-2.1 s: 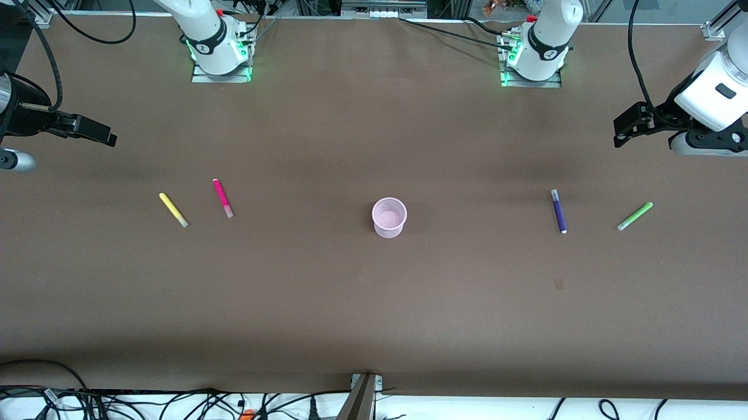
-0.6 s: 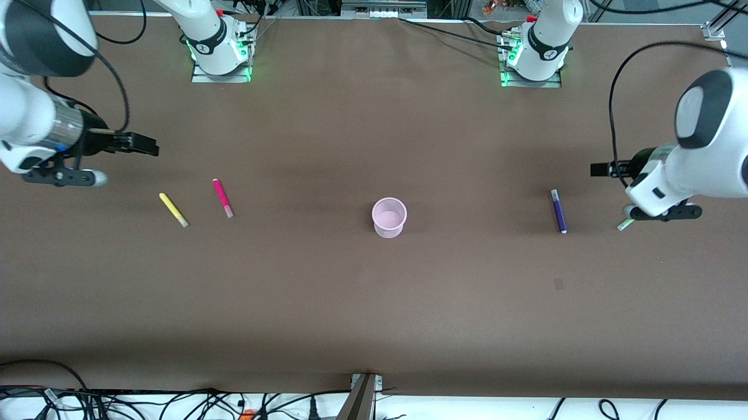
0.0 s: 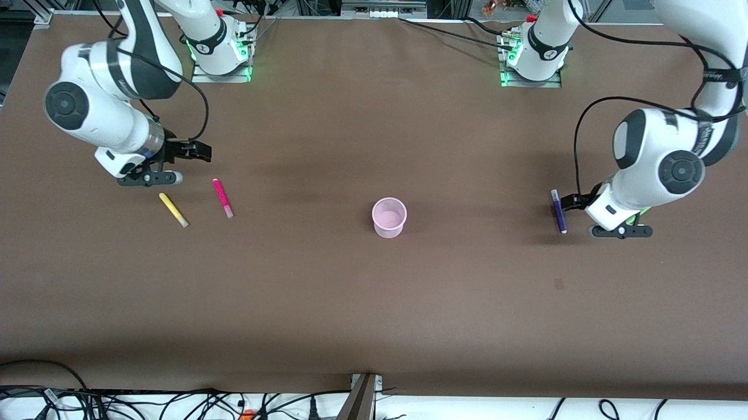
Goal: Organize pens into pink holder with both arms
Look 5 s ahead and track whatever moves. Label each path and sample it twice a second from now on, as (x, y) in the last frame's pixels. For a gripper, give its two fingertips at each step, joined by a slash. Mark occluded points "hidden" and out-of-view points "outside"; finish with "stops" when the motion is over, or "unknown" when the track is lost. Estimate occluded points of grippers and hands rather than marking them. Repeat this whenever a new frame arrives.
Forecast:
pink pen: (223, 198) (223, 198) (223, 198) (223, 198) (218, 201) (213, 203) (202, 197) (184, 181) (173, 172) (177, 169) (186, 168)
purple pen: (559, 211) (559, 211) (559, 211) (560, 211) (551, 205) (513, 193) (445, 177) (411, 182) (394, 203) (389, 211) (388, 214)
robot's left gripper: (566, 206)/(600, 206) (554, 216)/(585, 216) (551, 221)/(577, 222) (558, 223)/(565, 224) (558, 221)/(564, 222) (511, 207)/(517, 209) (431, 180)/(436, 183) (397, 181)/(401, 187) (379, 205)/(382, 211) (373, 213)/(377, 219) (373, 216)/(378, 223)
robot's right gripper: (175, 161)/(208, 160) (190, 177)/(220, 175) (202, 189)/(224, 187) (206, 189)/(222, 187) (209, 192)/(222, 191) (211, 194)/(217, 194) (201, 185)/(207, 185) (178, 163)/(184, 162) (166, 154)/(173, 153) stops

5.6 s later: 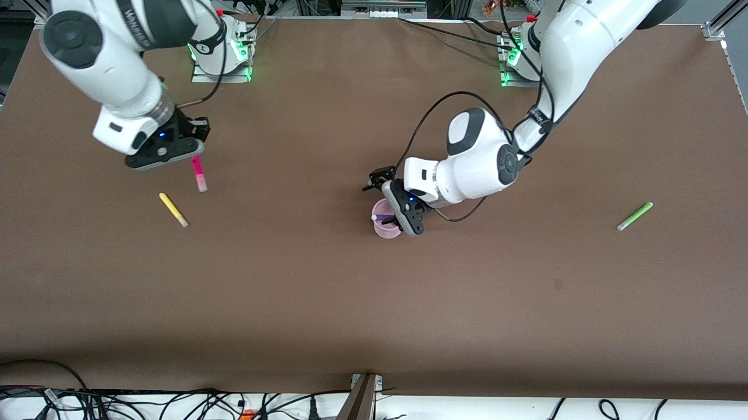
pink pen: (196, 167) (255, 160) (321, 165) (355, 175) (365, 189) (369, 198) (371, 204) (374, 210) (377, 206) stops
robot's left gripper: (367, 189)/(385, 219) (437, 173)/(456, 201) (537, 174)/(565, 198) (606, 143)/(649, 159) (646, 145)/(701, 151) (657, 144)/(711, 146) (650, 151)/(702, 153) (640, 149)/(692, 152) stops
robot's right gripper: (189, 152)/(197, 150) (240, 148)/(247, 145) (315, 155)/(320, 151) (342, 166)/(346, 162) (353, 184)/(357, 180) (357, 197)/(360, 193) (358, 191)/(360, 186) (362, 208)/(363, 204) stops

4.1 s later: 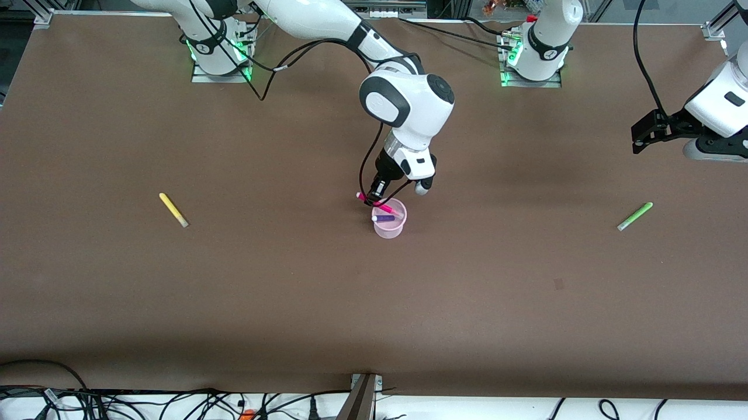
robot's right gripper: (367, 204)/(369, 200) (367, 204)/(369, 200) (366, 204)/(367, 200) (366, 202)/(367, 198) (367, 201)/(368, 197) (367, 201)/(369, 194) (360, 205)/(370, 185) (275, 169)/(311, 145) (129, 150)/(184, 138) (81, 156)/(130, 153) (84, 164)/(128, 164)

